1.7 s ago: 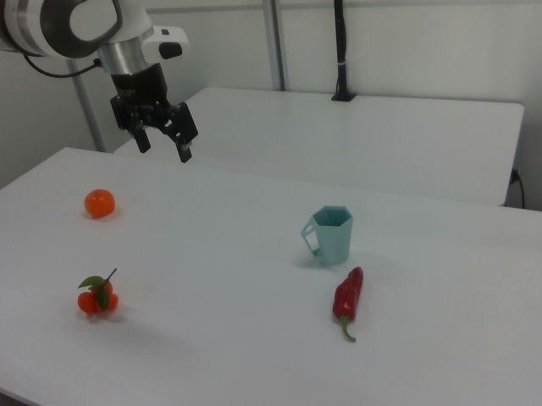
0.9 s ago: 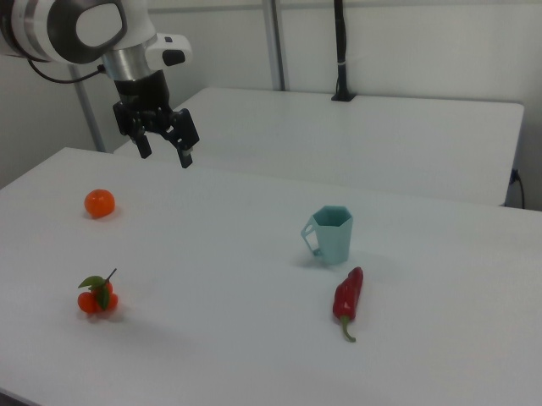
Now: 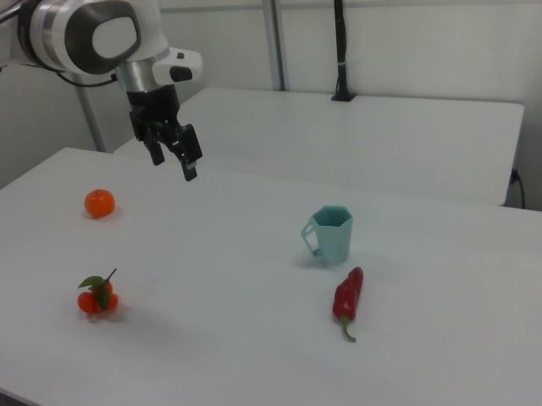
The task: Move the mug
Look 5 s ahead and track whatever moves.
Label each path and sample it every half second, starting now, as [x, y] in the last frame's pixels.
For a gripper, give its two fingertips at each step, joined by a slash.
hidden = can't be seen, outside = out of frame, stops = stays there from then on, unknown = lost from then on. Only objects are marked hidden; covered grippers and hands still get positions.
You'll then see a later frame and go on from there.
light blue hexagonal mug: [330, 235] [330, 235] [330, 235] [330, 235] [330, 235] [330, 235] [330, 235] [335, 234] [339, 234] stops
gripper: [191, 178]/[161, 164] [224, 186]/[212, 162] [263, 208]/[257, 182] [285, 226]/[279, 207] [303, 239]/[297, 220] [310, 244]/[304, 226] [314, 247]/[307, 230] [319, 251]/[311, 235] [323, 252]/[317, 241] stops

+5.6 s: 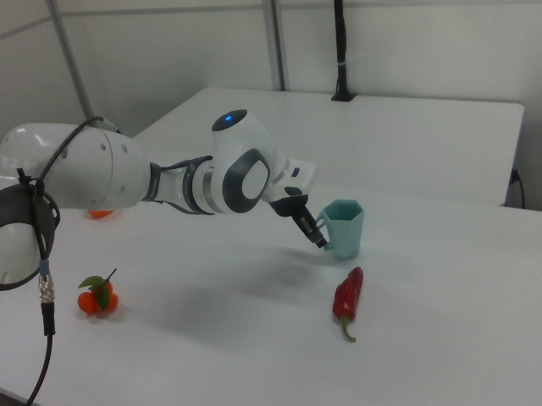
light blue hexagonal mug: [342, 228] [311, 190] [281, 152] [247, 163] [210, 210] [188, 251] [190, 279] stops
gripper: [323, 245]/[320, 239] [318, 209]/[314, 204] [272, 162]/[268, 157] [217, 168]/[210, 165] [184, 227]/[175, 225] [183, 268]/[173, 267] [182, 297]/[173, 296] [184, 297]/[174, 296] [186, 311]/[163, 308] [181, 279]/[142, 273] [152, 201]/[114, 192]

